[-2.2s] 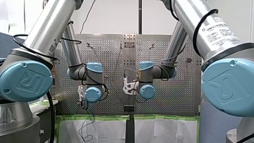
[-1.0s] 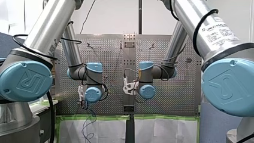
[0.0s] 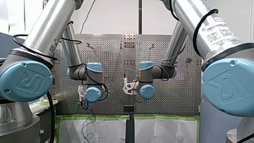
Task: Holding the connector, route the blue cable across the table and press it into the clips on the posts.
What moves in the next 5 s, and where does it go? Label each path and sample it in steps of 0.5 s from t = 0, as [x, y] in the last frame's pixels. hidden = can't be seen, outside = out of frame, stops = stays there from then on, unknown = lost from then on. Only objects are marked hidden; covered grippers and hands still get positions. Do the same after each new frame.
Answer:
blue cable with connector: [93, 115] [93, 115] [93, 115] [93, 115] [93, 115] [93, 115] [93, 115] [93, 115] [92, 115] [90, 114] [89, 112]
robot's right gripper: [136, 85] [136, 85] [136, 85] [136, 85] [136, 85] [136, 85] [136, 85] [136, 85] [135, 86] [131, 96] [129, 96]

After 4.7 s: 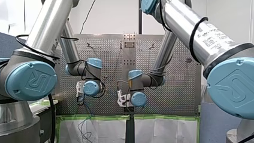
blue cable with connector: [90, 114] [89, 110] [87, 107] [85, 103] [84, 99] [82, 93] [80, 88] [78, 85] [78, 84] [79, 83] [79, 81]
robot's left gripper: [101, 87] [99, 84] [97, 79] [92, 70] [87, 63] [84, 52] [83, 45] [79, 44] [80, 44] [80, 46] [80, 47]
robot's right gripper: [132, 99] [125, 90] [120, 73] [116, 62] [113, 60] [112, 54] [112, 47] [111, 50] [110, 44] [110, 41] [111, 33]

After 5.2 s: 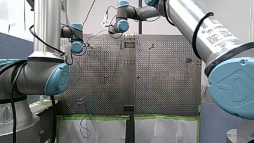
blue cable with connector: [80, 81] [80, 82] [80, 83] [80, 83] [81, 84] [80, 84] [79, 84] [79, 84] [83, 85] stops
robot's left gripper: [79, 47] [79, 47] [80, 47] [80, 46] [83, 49] [80, 50] [75, 51] [74, 49] [79, 48] [84, 47] [89, 42]
robot's right gripper: [110, 30] [107, 36] [110, 44] [112, 45] [113, 45] [114, 45] [113, 45] stops

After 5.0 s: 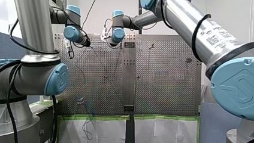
blue cable with connector: [84, 85] [84, 85] [85, 85] [85, 86] [84, 87] [86, 89] [88, 91] [90, 96] [90, 100] [88, 101] [88, 100]
robot's left gripper: [89, 42] [93, 42] [96, 41] [98, 45] [97, 46] [96, 49] [94, 53] [93, 66] [93, 75] [96, 74] [97, 78]
robot's right gripper: [112, 44] [112, 44] [112, 44] [112, 44] [112, 44] [111, 47] [111, 56] [113, 64] [113, 74] [114, 77] [114, 76]

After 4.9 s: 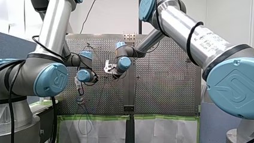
blue cable with connector: [88, 101] [87, 99] [87, 98] [87, 98] [88, 97] [88, 96] [88, 94] [88, 93] [88, 91] stops
robot's left gripper: [97, 78] [98, 77] [98, 76] [97, 75] [97, 78] [98, 78] [102, 76] [110, 75] [118, 78] [117, 75] [117, 80]
robot's right gripper: [114, 76] [115, 78] [118, 78] [122, 77] [123, 77] [124, 78] [127, 78] stops

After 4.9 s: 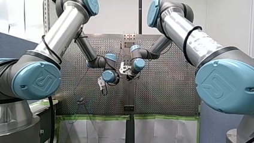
blue cable with connector: [88, 90] [88, 89] [88, 89] [89, 84] [89, 80] [90, 78] [90, 77] [90, 76] stops
robot's left gripper: [117, 79] [116, 82] [116, 81] [116, 75] [116, 66] [114, 55] [113, 44] [114, 45] [114, 46] [114, 47] [114, 49]
robot's right gripper: [128, 78] [128, 78] [127, 77] [128, 67] [129, 59] [130, 48] [131, 39] [132, 40] [132, 45] [134, 45] [136, 45]

